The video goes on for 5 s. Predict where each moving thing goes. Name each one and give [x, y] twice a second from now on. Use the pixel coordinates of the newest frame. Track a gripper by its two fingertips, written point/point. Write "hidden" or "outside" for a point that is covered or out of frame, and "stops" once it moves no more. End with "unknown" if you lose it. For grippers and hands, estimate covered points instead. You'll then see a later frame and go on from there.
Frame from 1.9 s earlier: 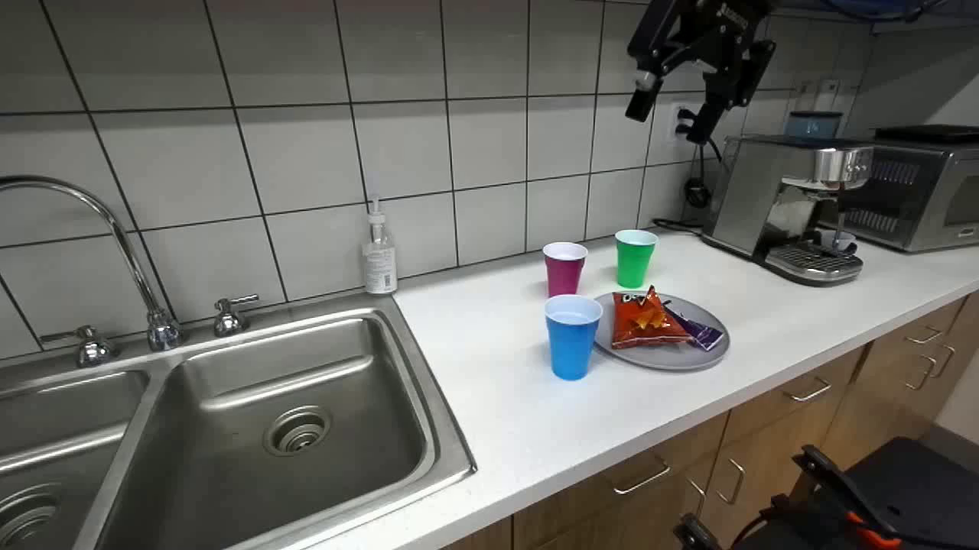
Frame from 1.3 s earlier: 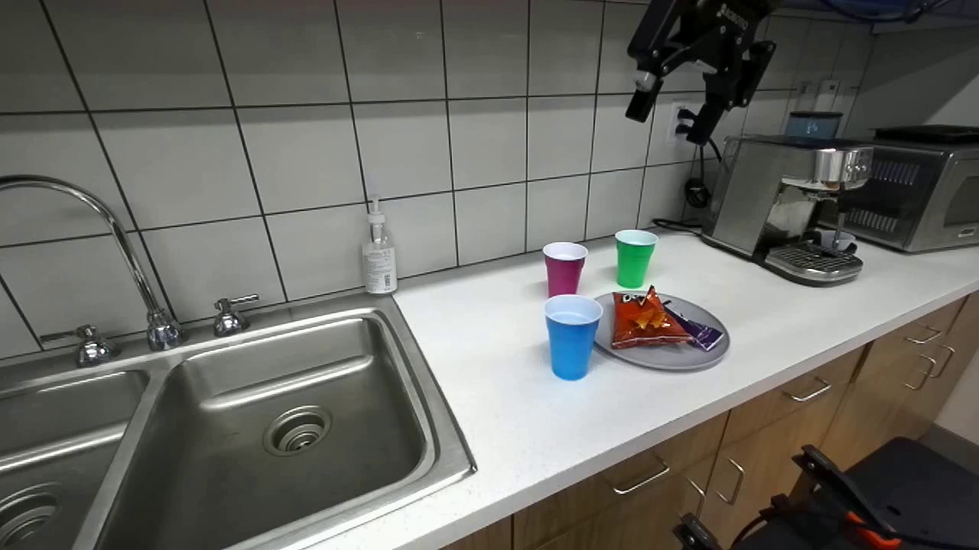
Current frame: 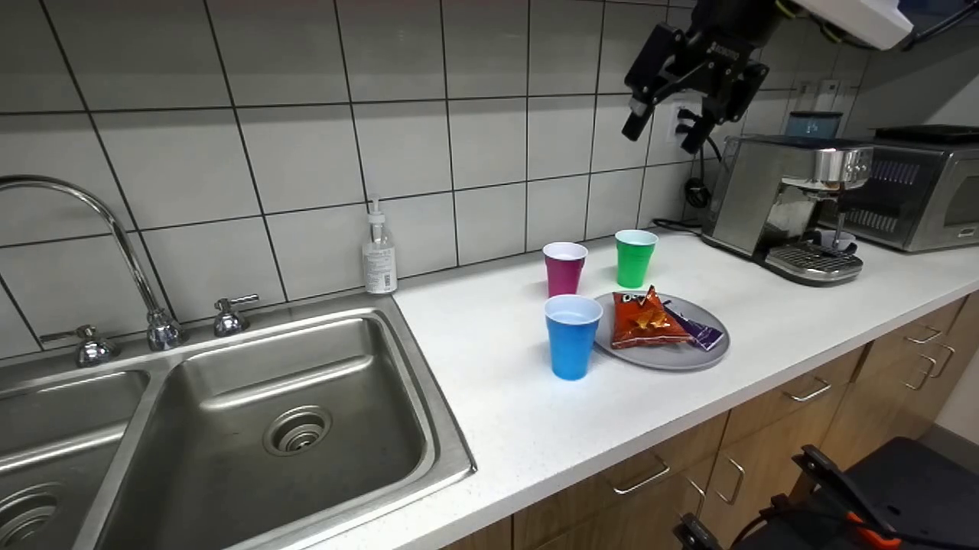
gripper: [685, 149]/[633, 139] [703, 166]/[650, 161] [706, 190]/[651, 186] [703, 216]/[648, 215] [707, 235]/[653, 237] [705, 249]/[652, 253] [698, 262]/[646, 267] [699, 275]/[648, 281] [693, 288]/[643, 294] [682, 296]/[633, 302] [678, 299]/[630, 306]

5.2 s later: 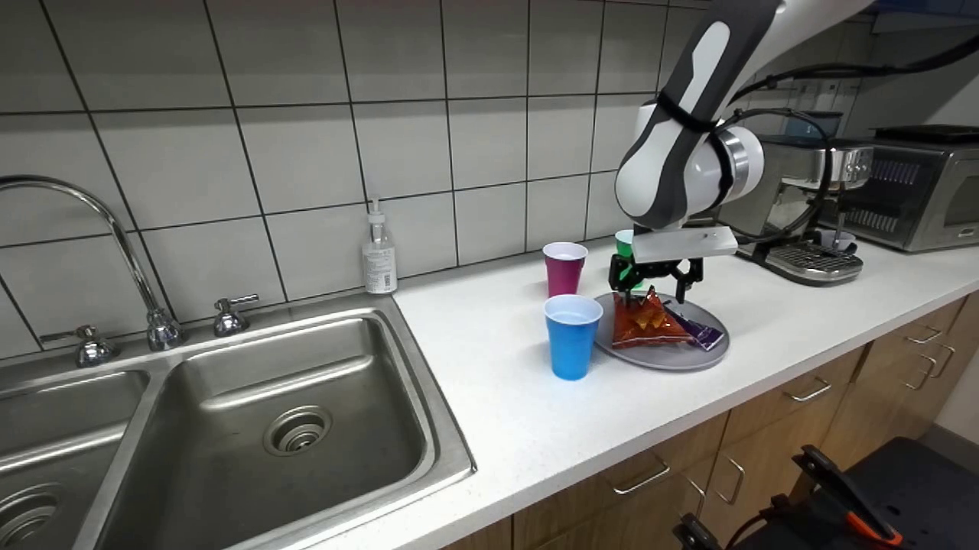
red chips bag: [646, 319] [646, 319] [644, 316] [643, 313] [646, 299] [668, 281] [700, 267] [716, 263] [733, 259] [747, 259] [759, 267]
gripper: [677, 300]/[629, 307] [666, 305]/[632, 310] [652, 309]/[645, 310] [648, 307]/[647, 307] [644, 285]/[644, 285] [669, 267]/[668, 267] [705, 254]/[705, 254] [730, 242]/[729, 242] [740, 243]/[740, 243] [751, 249]/[750, 249] [761, 258]/[760, 258]

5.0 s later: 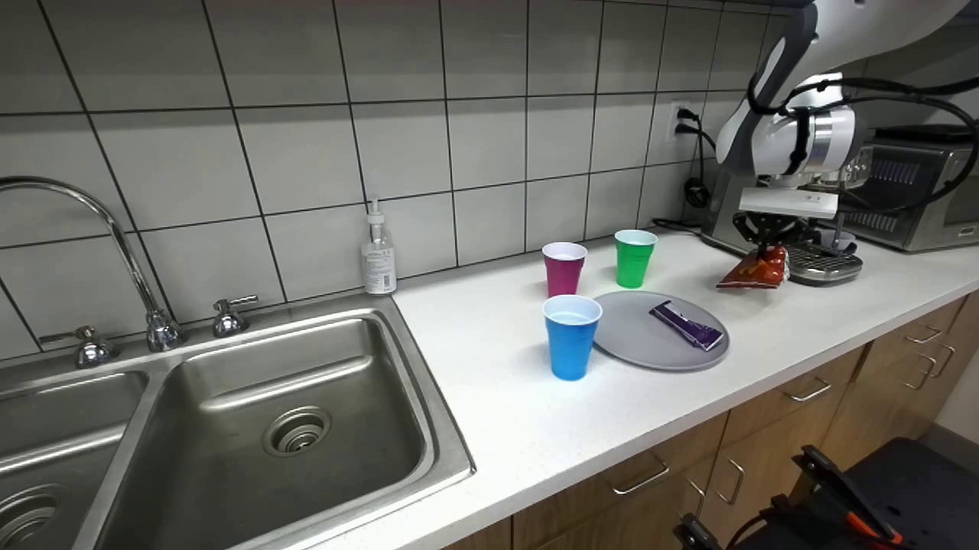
gripper: [761, 258]/[760, 258] [763, 269]/[763, 268] [770, 271]/[758, 270] [785, 258]/[747, 254] [804, 247]/[753, 241] [820, 252]/[764, 244] [811, 263]/[754, 257] [783, 274]/[728, 272] [762, 283]/[709, 284] [750, 294]/[699, 295] [751, 307]/[700, 309]

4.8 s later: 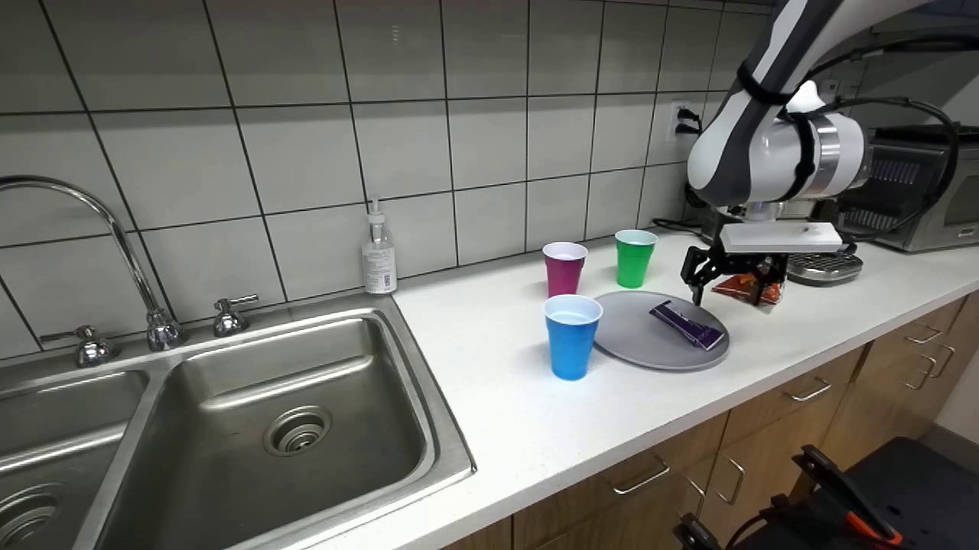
purple snack bar: [687, 325] [687, 325] [687, 325] [687, 325] [687, 325] [689, 326] [695, 327] [698, 322] [701, 307] [709, 294] [728, 286]
gripper: [751, 302]/[699, 304] [746, 310]/[695, 313] [716, 307]/[668, 311] [711, 310]/[664, 315] [712, 314]/[665, 319] [705, 320]/[673, 324] [694, 323]/[689, 324] [695, 321]/[693, 321] [698, 306]/[695, 306] [708, 292]/[705, 292] [726, 284]/[724, 284]

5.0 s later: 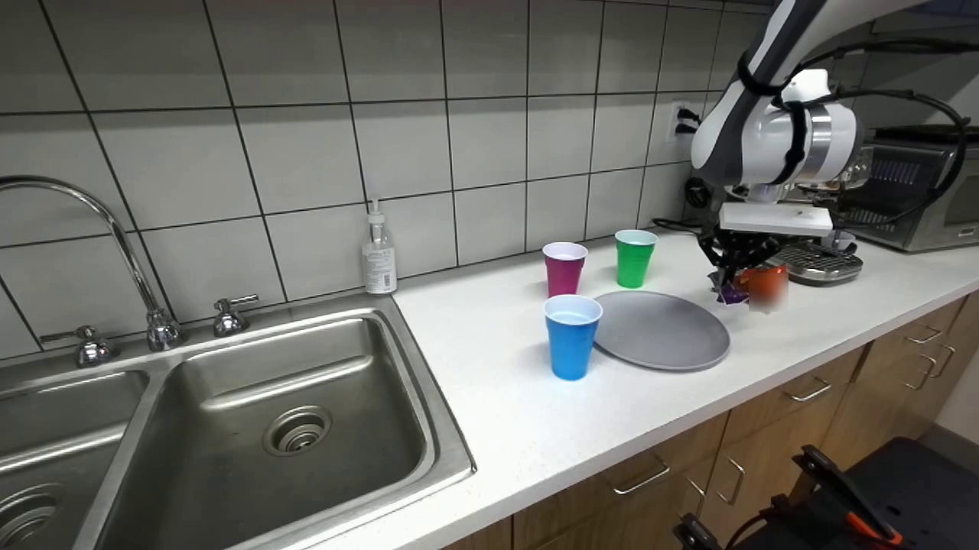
purple snack bar: [728, 286] [737, 306] [745, 325] stops
gripper: [726, 284]/[724, 284] [746, 270]/[743, 270] [751, 265]/[749, 265] [743, 256]/[740, 255] [722, 245]/[720, 245] [694, 238]/[692, 238] [678, 239]/[669, 238] [682, 236]/[650, 234] [677, 237]/[636, 235] [672, 242]/[632, 240] [673, 246]/[633, 244]

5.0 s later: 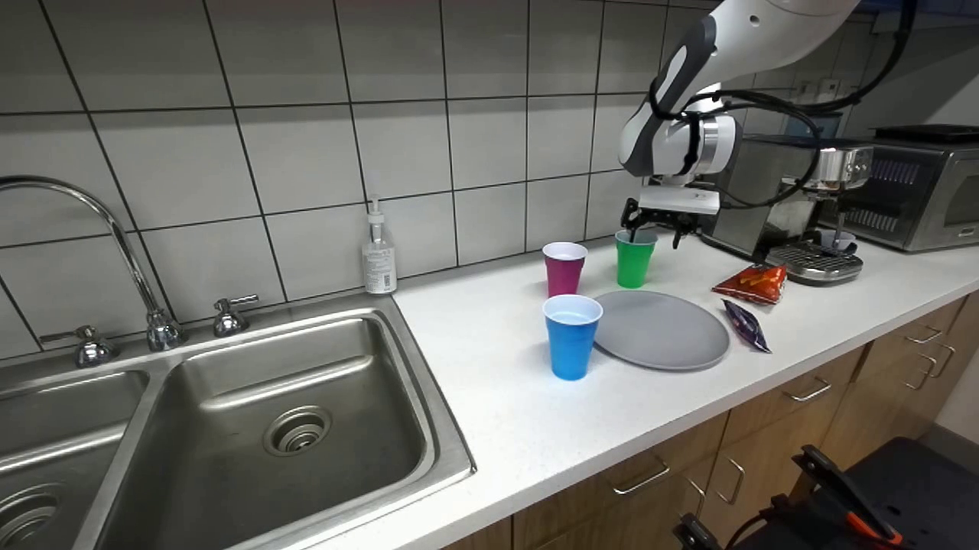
green plastic cup: [633, 258] [633, 258] [632, 257] [634, 254] [643, 249] [655, 248] [673, 254] [685, 266] [691, 281] [692, 286] [693, 290]
gripper: [673, 246]/[633, 244] [666, 249]/[640, 248] [654, 250]/[652, 250] [655, 246]/[653, 246] [663, 237]/[661, 237] [677, 239]/[675, 239] [695, 242]/[693, 242] [714, 256]/[712, 255] [718, 268]/[715, 267] [717, 273]/[715, 273] [718, 276]/[716, 276]

